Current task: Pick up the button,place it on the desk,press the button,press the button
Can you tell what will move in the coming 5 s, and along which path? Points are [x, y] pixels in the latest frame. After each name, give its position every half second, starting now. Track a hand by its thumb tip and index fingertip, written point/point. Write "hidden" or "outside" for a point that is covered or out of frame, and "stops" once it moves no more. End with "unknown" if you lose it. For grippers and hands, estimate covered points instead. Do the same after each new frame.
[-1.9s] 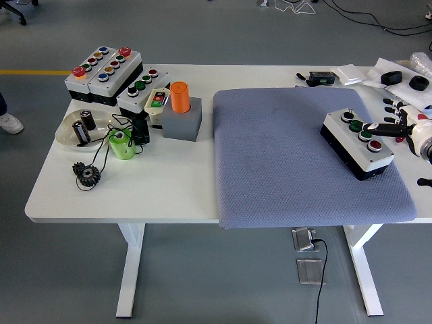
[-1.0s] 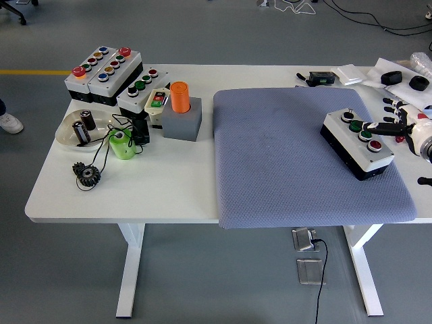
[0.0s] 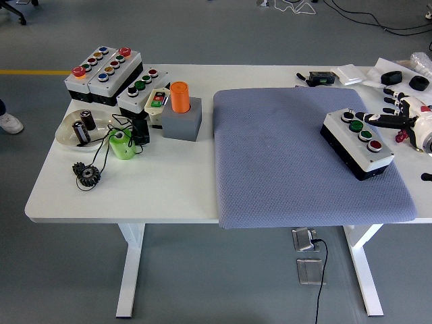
five-fingered robot hand: [355, 115]/[383, 90] [354, 114]/[382, 90] [354, 119]/[382, 96] [354, 127]/[382, 104] [348, 130]/[374, 108] [345, 130]/[371, 109] [347, 129]/[374, 108] [350, 128]/[376, 107] [349, 126]/[375, 105] [346, 128]/[374, 107] [336, 143]/[362, 119]

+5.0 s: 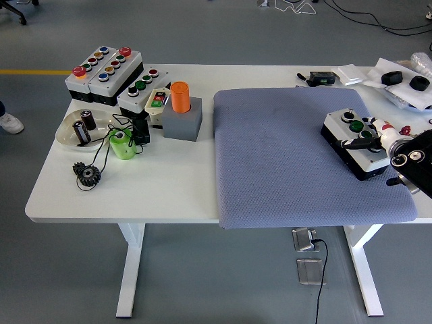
white and black four-button control box: [356, 144] [356, 144] [355, 141] [342, 129] [305, 148] [301, 161] [298, 163] [300, 168] stops
five-fingered robot hand: [336, 143]/[362, 119] [338, 148]/[363, 122] [340, 149]/[363, 119] [332, 142]/[348, 105] [298, 166]/[294, 123] [296, 179]/[285, 137] [294, 180]/[282, 139] [298, 186]/[281, 146] [307, 184]/[278, 148] [304, 180]/[277, 138] [288, 184]/[268, 138]

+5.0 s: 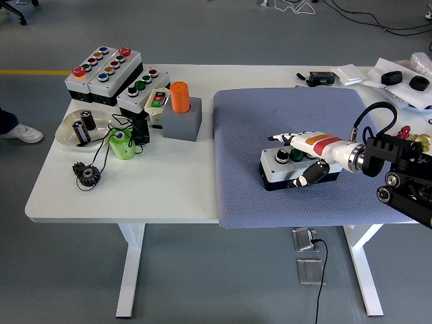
five-fingered robot hand: [288, 184]/[268, 138] [278, 179]/[262, 132] [279, 177]/[265, 128] [301, 129]/[300, 72] [320, 139]/[318, 110] [330, 147]/[327, 136] [329, 152]/[325, 142] [330, 156]/[327, 146] [328, 158]/[325, 148] [321, 156]/[318, 145] [313, 155]/[309, 143]

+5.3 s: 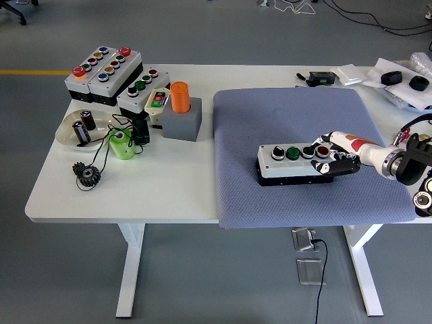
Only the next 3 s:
five-fingered robot hand: [311, 161]/[308, 149] [315, 148]/[311, 137] [319, 124]/[327, 83] [325, 132]/[332, 78] [324, 137]/[329, 81] [322, 138]/[325, 82] [321, 141]/[323, 86]

